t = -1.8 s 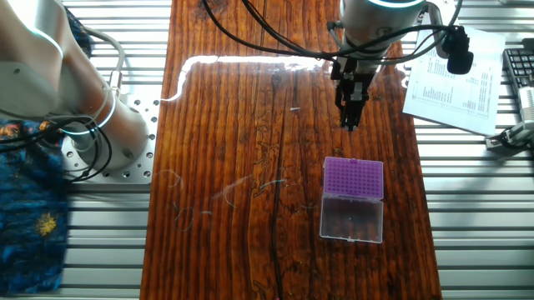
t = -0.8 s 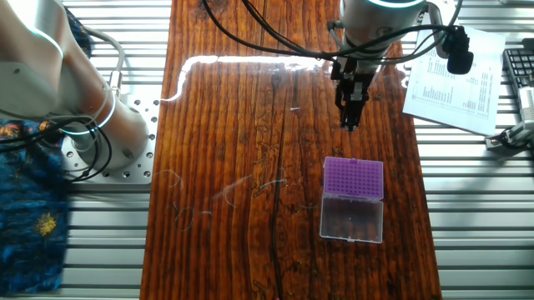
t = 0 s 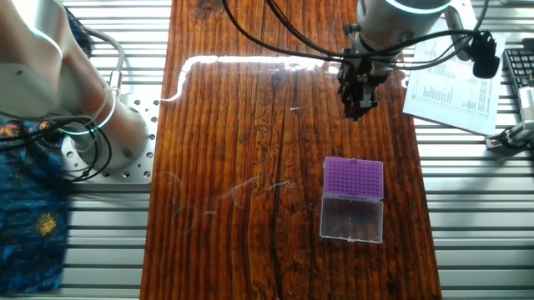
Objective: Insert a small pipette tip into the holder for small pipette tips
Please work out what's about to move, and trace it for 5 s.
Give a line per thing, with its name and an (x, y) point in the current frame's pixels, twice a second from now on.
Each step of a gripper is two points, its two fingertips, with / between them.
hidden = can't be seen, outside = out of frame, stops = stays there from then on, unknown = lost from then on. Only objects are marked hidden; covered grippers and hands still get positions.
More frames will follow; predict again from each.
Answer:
gripper: (342, 90)/(346, 117) (343, 101)/(343, 106) stops

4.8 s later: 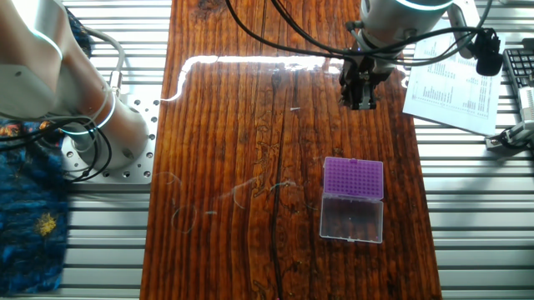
gripper: (343, 103)/(343, 103) (344, 100)/(344, 100) (336, 99)/(336, 99) (326, 91)/(326, 91) (327, 98)/(327, 98) (324, 97)/(324, 97) (325, 98)/(325, 98) (325, 98)/(325, 98) (322, 96)/(322, 96) (309, 93)/(309, 93) (306, 93)/(306, 93)

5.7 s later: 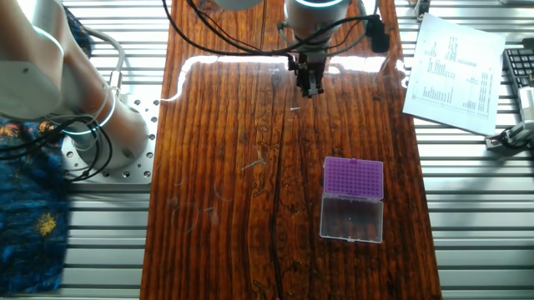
gripper: (305, 94)/(305, 95) (301, 91)/(303, 101) (300, 92)/(301, 103) (297, 98)/(298, 105) (295, 98)/(297, 105) (296, 99)/(297, 106) (293, 105)/(293, 107) (293, 106)/(293, 108) (292, 105)/(293, 112) stops

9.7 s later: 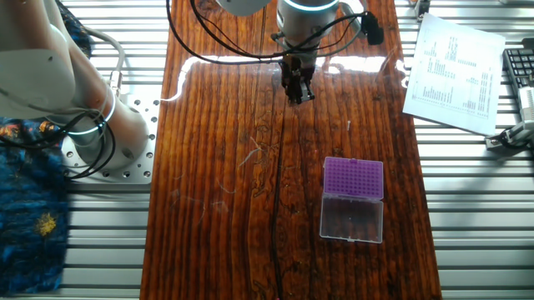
gripper: (293, 105)/(293, 105) (292, 105)/(292, 105) (293, 105)/(293, 105) (299, 109)/(299, 109) (299, 110)/(299, 110) (301, 113)/(301, 113) (305, 118)/(305, 118) (305, 118)/(305, 118) (303, 117)/(306, 118) (301, 118)/(309, 119) (306, 118)/(306, 118)

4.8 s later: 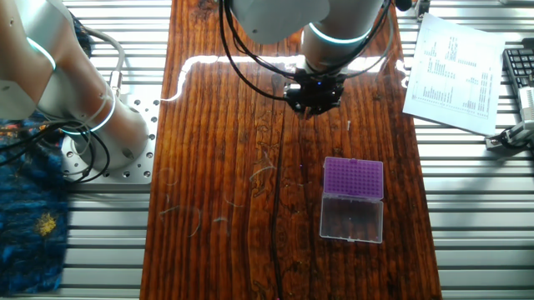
gripper: (303, 117)/(307, 118) (311, 121)/(311, 121) (311, 121)/(311, 121) (313, 119)/(313, 119) (327, 121)/(336, 122) (341, 119)/(350, 120) (343, 119)/(352, 120) (353, 116)/(353, 116) (353, 120)/(361, 120) (353, 121)/(362, 122) (350, 116)/(358, 116)

